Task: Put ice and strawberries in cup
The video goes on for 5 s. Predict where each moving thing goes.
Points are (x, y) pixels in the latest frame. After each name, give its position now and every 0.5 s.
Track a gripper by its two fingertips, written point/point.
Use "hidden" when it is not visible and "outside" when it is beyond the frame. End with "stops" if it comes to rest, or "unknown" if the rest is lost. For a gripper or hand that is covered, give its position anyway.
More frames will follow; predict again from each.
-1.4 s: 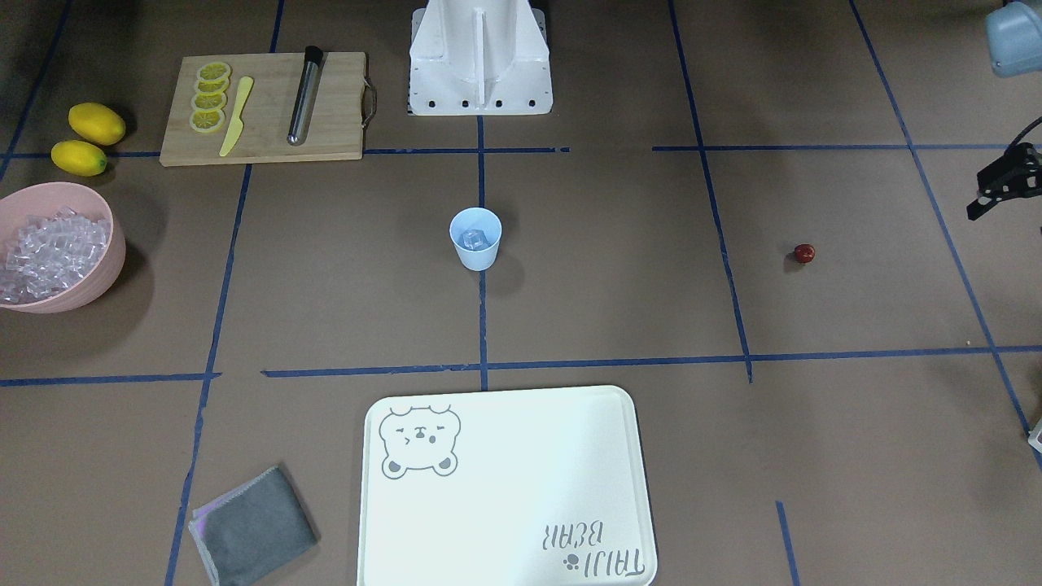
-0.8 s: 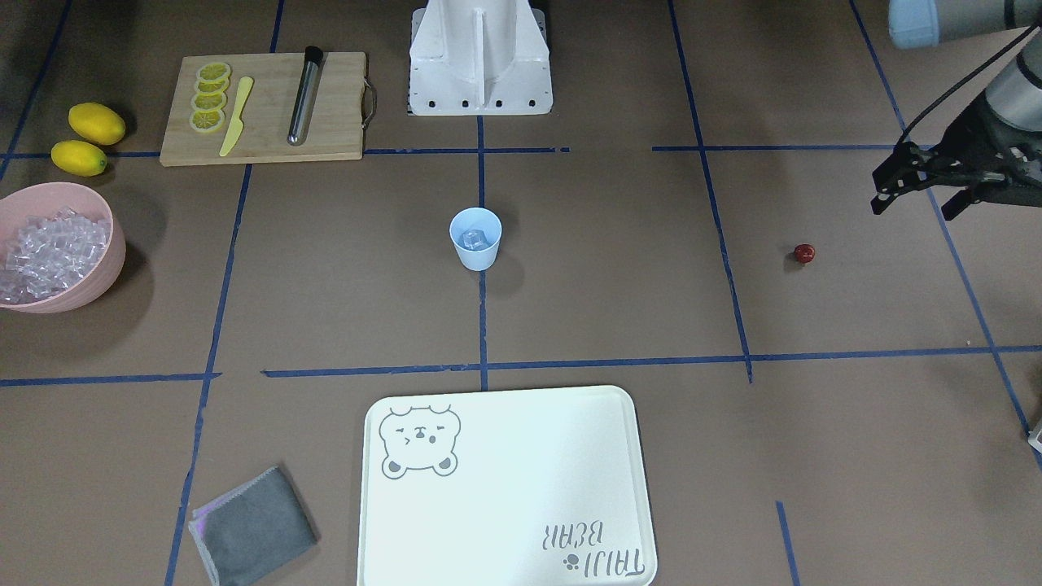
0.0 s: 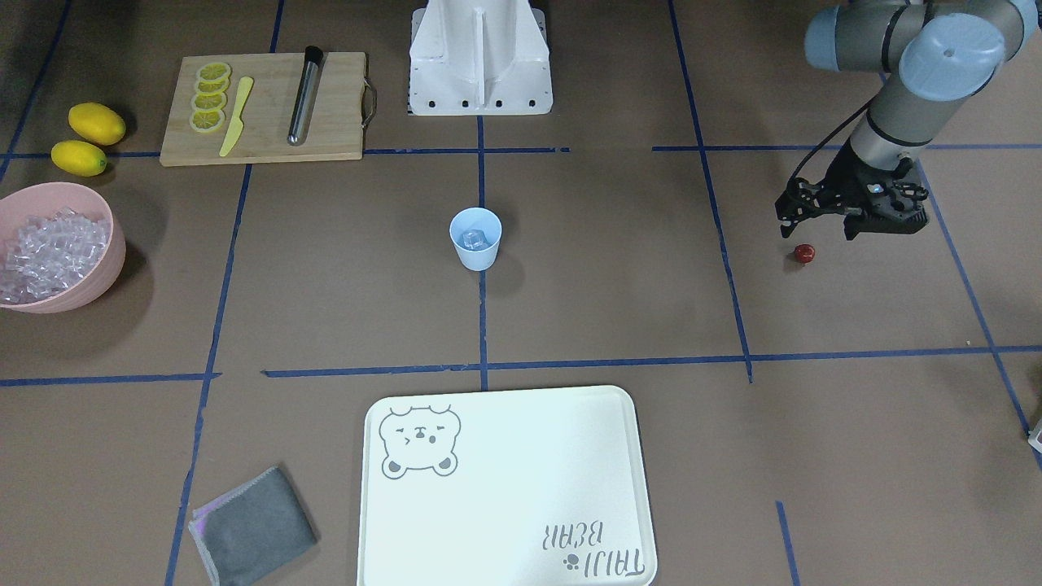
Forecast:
small red strawberry: (803, 254) (803, 254) (803, 254) (802, 254) (802, 253) (801, 252) (784, 209) (766, 165) (748, 122) (642, 161) (551, 200)
robot's left gripper: (846, 236)/(787, 234) (838, 259)/(783, 255) (843, 256)/(789, 253) (838, 255)/(785, 252) (825, 254)/(783, 252) (808, 253)/(791, 252) (800, 226)/(782, 224) (804, 150)/(783, 147) (760, 121)/(737, 121) (649, 150)/(627, 152) (549, 206)/(528, 209)

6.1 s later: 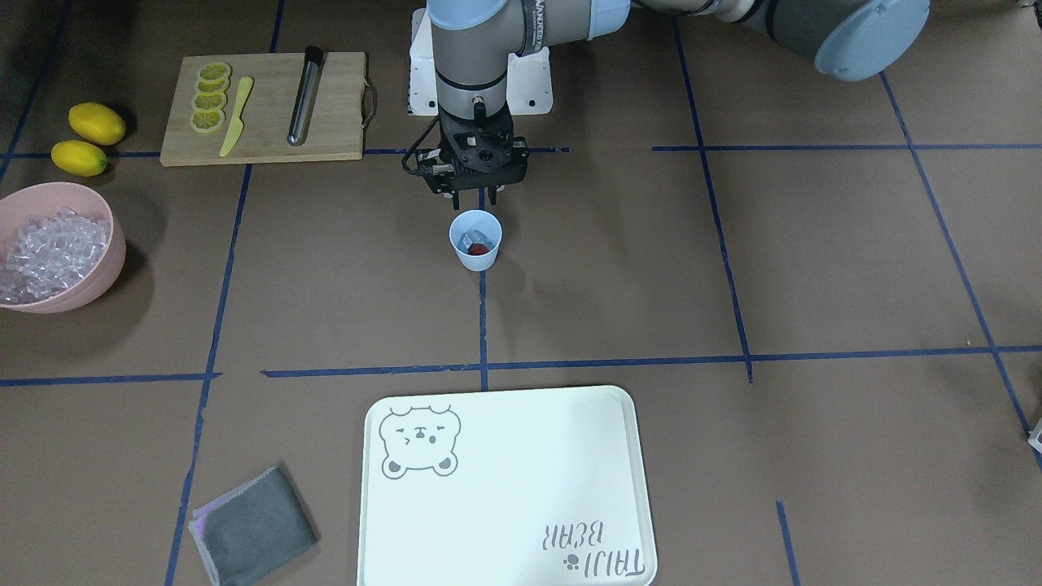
robot's left gripper: (491, 205)/(463, 208) (512, 194)/(451, 202) (605, 178)/(543, 177) (746, 181)/(681, 169) (892, 195)/(822, 177) (1037, 201)/(966, 185) outside outside stops

